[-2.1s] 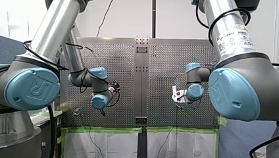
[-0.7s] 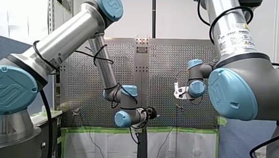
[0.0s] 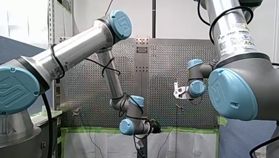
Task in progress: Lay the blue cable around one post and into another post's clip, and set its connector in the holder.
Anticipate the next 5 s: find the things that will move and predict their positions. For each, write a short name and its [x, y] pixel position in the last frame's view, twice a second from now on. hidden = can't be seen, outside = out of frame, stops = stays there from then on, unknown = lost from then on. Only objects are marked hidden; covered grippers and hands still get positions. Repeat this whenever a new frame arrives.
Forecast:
robot's left gripper: [160, 127] [159, 139] [164, 147] [166, 152] outside outside [167, 154] [172, 142] [175, 128] [176, 115] [170, 120]

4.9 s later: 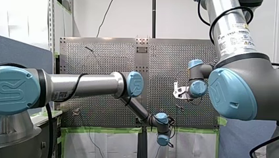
thin blue cable: [158, 151] [154, 151] [144, 150] [133, 148] [129, 145] [126, 142] [125, 140] [124, 139] [120, 138] [120, 137] [120, 135]
robot's left gripper: [171, 118] [167, 121] [158, 123] [153, 114] [151, 106] [146, 100] [143, 98] [136, 107] [133, 117] [134, 113] [128, 111]

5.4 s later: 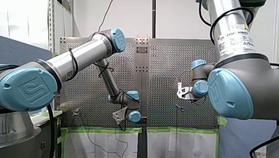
thin blue cable: [119, 134] [122, 126] [122, 121] [119, 116] [116, 109] [116, 100] [115, 92] [114, 86] [112, 79] stops
robot's left gripper: [126, 105] [123, 98] [120, 93] [114, 91] [110, 88] [114, 75] [109, 67] [105, 59] [102, 47] [104, 49] [100, 48]

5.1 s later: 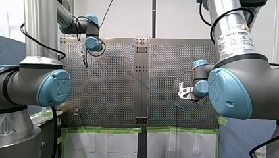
thin blue cable: [112, 79] [111, 75] [110, 75] [108, 75] [107, 75] [106, 76] [107, 77] [107, 78] [108, 79] stops
robot's left gripper: [99, 47] [96, 41] [90, 41] [85, 38] [82, 39] [79, 41] [75, 43] [76, 49] [79, 59] [83, 61] [84, 64]

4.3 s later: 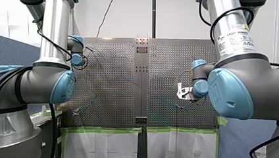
robot's left gripper: [81, 61] [84, 63] [83, 65] [81, 68] [83, 68] [82, 64] [85, 61] [87, 60] [92, 68] [97, 81] [99, 92]
robot's right gripper: [193, 97] [193, 97] [189, 94] [182, 87] [181, 87] [180, 87] [179, 87] [175, 84] [167, 86] [159, 90] [150, 92]

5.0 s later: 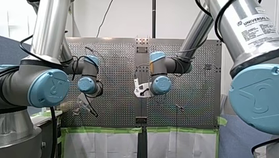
robot's left gripper: [99, 92] [103, 91] [110, 88] [117, 88] [112, 89] [106, 88] stops
robot's right gripper: [150, 92] [158, 96] [161, 95] [156, 93] [152, 91] [151, 89] [151, 86] stops

